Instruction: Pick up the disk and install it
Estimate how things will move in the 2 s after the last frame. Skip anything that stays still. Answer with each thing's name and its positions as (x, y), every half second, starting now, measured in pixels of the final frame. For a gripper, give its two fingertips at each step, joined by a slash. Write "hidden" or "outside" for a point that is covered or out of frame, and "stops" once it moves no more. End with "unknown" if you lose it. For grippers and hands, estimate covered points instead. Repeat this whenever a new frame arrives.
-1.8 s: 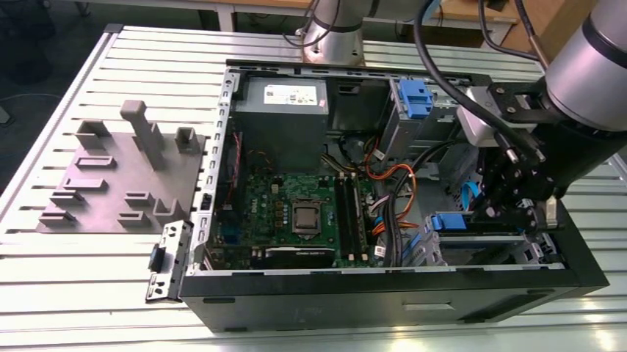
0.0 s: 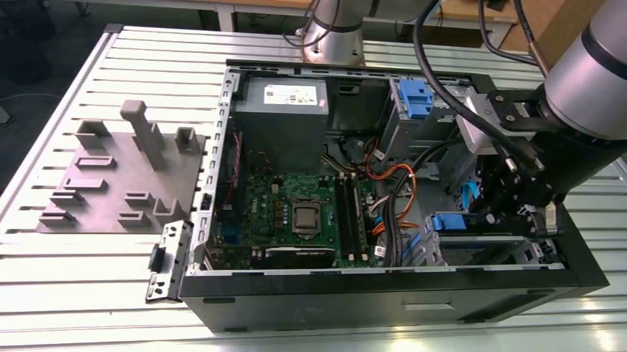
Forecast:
gripper: (477, 213)/(481, 223) (482, 207)/(486, 218) (484, 208)/(486, 213) stops

